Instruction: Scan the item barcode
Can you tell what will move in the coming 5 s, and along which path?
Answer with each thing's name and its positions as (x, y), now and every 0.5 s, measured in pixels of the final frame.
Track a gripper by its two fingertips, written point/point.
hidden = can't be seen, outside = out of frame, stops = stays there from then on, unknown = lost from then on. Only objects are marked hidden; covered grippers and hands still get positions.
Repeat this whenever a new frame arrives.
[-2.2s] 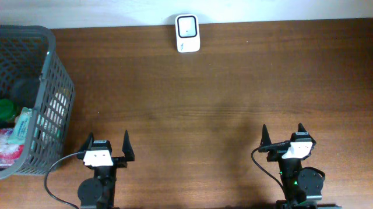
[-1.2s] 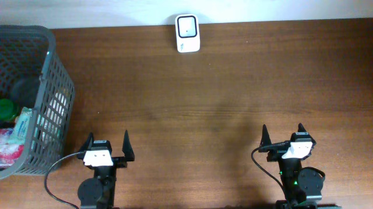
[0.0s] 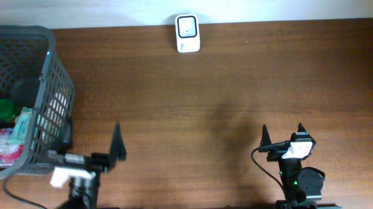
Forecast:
teal wipes packet: (21, 126) hidden hidden (21, 126) (21, 126) hidden (42, 27) (109, 56) (176, 85) stops
robot's left gripper: (69, 117)/(113, 122) (74, 57)/(114, 58) outside/(15, 39) outside/(19, 100) (15, 133)/(41, 120) (14, 88)/(15, 87) (42, 25)/(42, 25) (143, 55)/(144, 55) (168, 86)/(184, 85) (69, 43)/(95, 34) outside/(12, 81)

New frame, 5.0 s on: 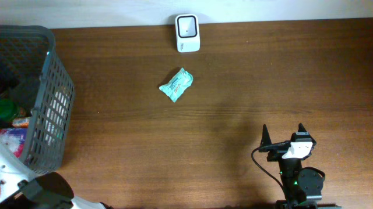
white tube with gold cap: (55, 111) (53, 112) (35, 91) (58, 57) (163, 63) (196, 92) (199, 93) stops
red and purple packet: (7, 147) (7, 147) (18, 143) (34, 137) (34, 137) (34, 137) (28, 139) (4, 146) (4, 146) hidden (4, 145)
small orange pack: (23, 122) (23, 122) hidden (45, 114) (45, 114) (45, 114) (45, 114) hidden (21, 122) stops
small teal tissue pack: (51, 130) (52, 130) (61, 124) (73, 116) (73, 116) (73, 116) hidden hidden hidden (48, 129) (48, 129)
jar with green lid: (8, 111) (8, 111) hidden (26, 107) (26, 107) (26, 107) (22, 107) (8, 110) stops
grey plastic basket: (27, 100) (27, 100) (31, 96) (37, 91) (37, 91) (37, 91) (34, 93) (24, 100) stops
robot's left gripper: outside/(12, 81) (29, 118)/(46, 105) (46, 107)/(47, 106) (23, 46)/(24, 45) (180, 67)/(181, 67) (185, 96)/(208, 95) (75, 107)/(79, 105) (57, 72)/(60, 70) (57, 65)/(58, 65) outside (12, 147)/(25, 130)

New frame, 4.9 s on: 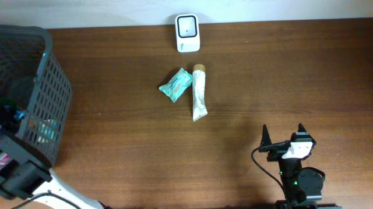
red and purple packet: (4, 146) (6, 141) (7, 139) (7, 135) (30, 105) (134, 51) (153, 89) stops
robot's left gripper: (10, 146)/(24, 128) (16, 143)/(16, 143) (13, 149)/(28, 124) (9, 155)/(21, 136) outside (150, 52)/(150, 52) (137, 66)/(162, 77) (17, 60)/(52, 42) outside/(7, 81) outside/(20, 102) (18, 134)/(27, 117)

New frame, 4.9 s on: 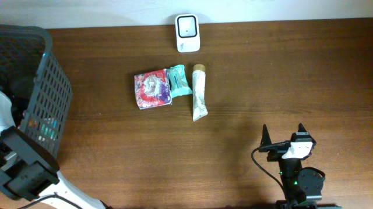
small orange pack: (23, 123) (12, 97) (47, 88) (113, 91) (179, 93) (192, 94) stops
small teal tissue pack: (48, 129) (48, 129) (48, 129) (48, 129) (48, 129) (48, 129) (48, 129) (48, 129) (43, 120) (28, 75) (70, 54)
robot's left gripper: (13, 135)/(24, 114) (8, 113)/(8, 113) (77, 42)/(78, 42) (187, 79)/(187, 79) (150, 47)/(182, 46) outside/(8, 59) outside/(19, 105) (29, 134)/(50, 121) (42, 134)/(50, 128) (14, 65)/(14, 65) (74, 53)/(74, 53)

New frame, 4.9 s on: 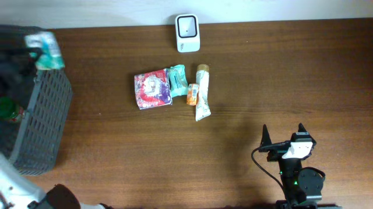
teal wipes packet: (178, 81) (178, 81) (178, 81) (178, 81) (178, 81) (178, 81) (178, 81) (178, 81) (178, 81) (188, 78) (188, 78)
red and purple packet: (153, 89) (153, 89) (153, 89) (153, 89) (153, 89) (153, 89) (153, 89) (153, 89) (153, 89) (166, 87) (166, 87)
small teal tissue pack: (45, 51) (167, 66) (174, 69) (180, 71) (186, 73) (186, 73) (186, 73) (186, 73) (186, 73) (196, 71) (196, 71)
jar with green lid: (10, 110) (10, 110) (10, 110) (10, 110) (9, 104) (6, 74) (3, 45) (103, 21) (128, 85) (140, 87) (139, 84)
robot's left gripper: (41, 50)/(41, 50) (163, 64)/(163, 64) (153, 60)/(181, 57) (16, 56)/(48, 36) outside/(0, 94) outside/(3, 95) (0, 114)/(10, 98) (81, 16)/(101, 7) (115, 76)/(131, 74) (129, 78)/(149, 75) (75, 32)/(111, 22)

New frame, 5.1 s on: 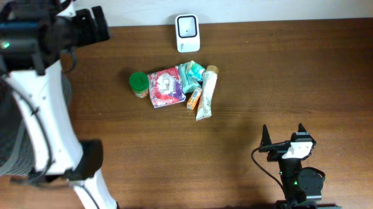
white tube with gold cap: (207, 93) (207, 93) (207, 93) (207, 93) (207, 93) (207, 93) (207, 93) (207, 93) (209, 93) (213, 93) (216, 93)
robot's left gripper: (66, 34)/(104, 24) (4, 89)/(39, 63) stops
robot's right gripper: (266, 126)/(297, 125) (266, 126)/(297, 125) (242, 138)/(266, 125) (272, 116)/(313, 98) (220, 77)/(236, 70) (211, 81)/(237, 79) (204, 78)/(228, 80) (201, 86)/(220, 89) (198, 93)/(214, 96) (205, 89)/(225, 94) (206, 89)/(212, 89)

